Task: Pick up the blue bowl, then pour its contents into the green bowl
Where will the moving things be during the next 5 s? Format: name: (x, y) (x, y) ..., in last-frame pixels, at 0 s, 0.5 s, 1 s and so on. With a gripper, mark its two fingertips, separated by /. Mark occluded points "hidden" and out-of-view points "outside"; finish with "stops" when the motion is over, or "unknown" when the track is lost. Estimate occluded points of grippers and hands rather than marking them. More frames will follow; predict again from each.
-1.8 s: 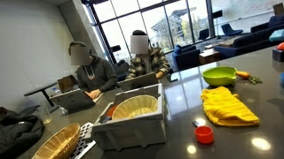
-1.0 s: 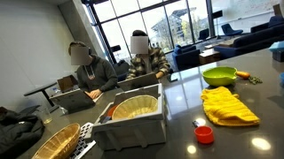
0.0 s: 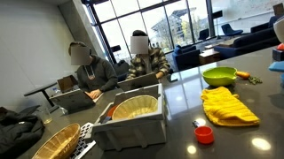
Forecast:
blue bowl: (282, 79) (282, 79) (282, 79) (282, 79) (281, 76) (271, 67) (256, 55) (237, 50) (227, 50) (219, 54) (215, 59)
robot gripper: outside outside outside outside outside outside (264, 51)/(262, 50) (251, 50)/(249, 49) (240, 49)/(238, 49) (232, 53)/(230, 52) (228, 58)/(226, 57)

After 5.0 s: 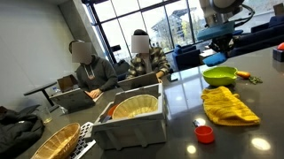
blue bowl: (215, 59) (219, 66) (217, 68) (220, 68) (222, 67) (220, 66) (216, 65) (212, 66) (213, 66) (218, 65) (220, 64)
robot gripper: (228, 58)/(226, 57) (231, 64)/(230, 63) (229, 66)/(227, 66) (232, 66)/(230, 66) (234, 65)/(232, 65) (232, 65)/(231, 64) (228, 64)/(226, 64) (224, 65)/(222, 64) (225, 65)/(223, 64) (228, 64)/(227, 64) (230, 64)/(229, 63)

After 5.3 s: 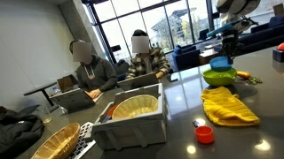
blue bowl: (221, 64) (218, 63) (216, 62) (214, 61) (213, 61) (213, 62) (212, 62) (212, 62) (212, 62) (211, 61) (212, 59)
robot gripper: (231, 64)/(229, 63) (228, 62)/(227, 61) (226, 61)/(224, 60) (224, 59)/(222, 58) (222, 59)/(221, 58) (221, 60)/(220, 59) (220, 60)/(219, 59) (220, 60)/(218, 59) (219, 60)/(217, 59) (217, 59)/(216, 58) (217, 57)/(216, 56)

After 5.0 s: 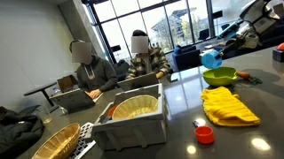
blue bowl: (212, 59) (213, 58) (215, 59) (220, 62) (227, 65) (234, 63) (245, 60) (259, 63) (273, 68) (281, 72) (280, 74)
robot gripper: (217, 57)/(216, 56) (218, 56)/(217, 54) (221, 57)/(219, 56) (225, 59)/(224, 58) (234, 63)/(232, 61) (241, 62)/(240, 60) (254, 60)/(252, 59) outside outside outside outside

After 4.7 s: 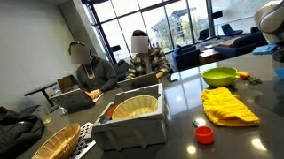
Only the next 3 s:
blue bowl: (281, 73) (279, 74) (275, 75) stops
robot gripper: outside outside (282, 76)/(280, 74) (282, 77)/(276, 73) (282, 74)/(271, 71) (282, 57)/(270, 55) (282, 45)/(277, 43)

